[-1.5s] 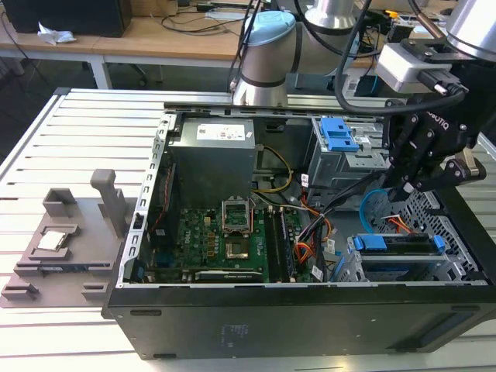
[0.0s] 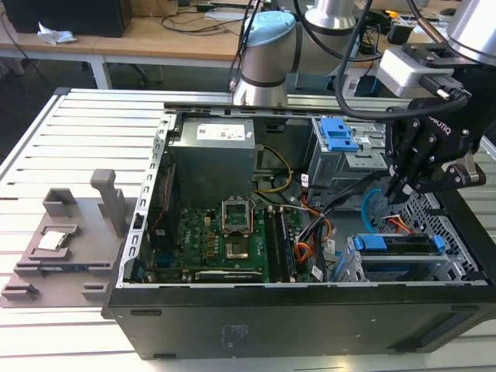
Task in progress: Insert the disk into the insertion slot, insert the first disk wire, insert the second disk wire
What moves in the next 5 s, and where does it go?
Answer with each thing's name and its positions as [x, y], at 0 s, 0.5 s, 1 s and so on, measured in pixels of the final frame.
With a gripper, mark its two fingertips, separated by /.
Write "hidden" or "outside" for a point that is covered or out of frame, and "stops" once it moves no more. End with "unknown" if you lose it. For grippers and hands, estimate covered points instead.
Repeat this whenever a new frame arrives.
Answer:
blue SATA cable: [367, 205] [370, 208] [372, 211] [375, 216] [377, 218] stops
gripper: [396, 191]/[399, 195] [401, 199]/[404, 203] [406, 208]/[409, 212] [411, 217]/[414, 222] [412, 221]/[416, 225] [412, 221]/[415, 225] [411, 221]/[413, 225] [410, 221]/[412, 225] [410, 221]/[412, 225] [410, 223]/[412, 227] [409, 226]/[411, 230]

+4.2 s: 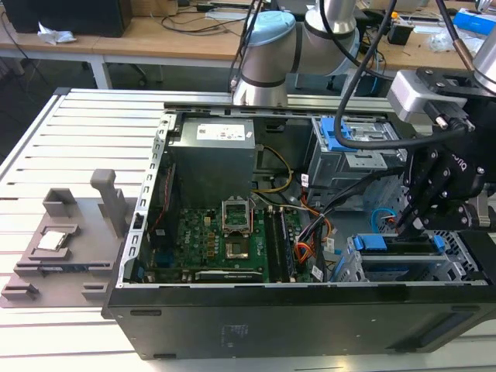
gripper: [410, 221]/[412, 226] [410, 224]/[412, 228] [408, 227]/[410, 231] [409, 226]/[411, 230] [408, 225]/[410, 229] [408, 224]/[410, 228] [409, 225]/[411, 229] [408, 227]/[410, 231] [407, 228]/[409, 233] stops

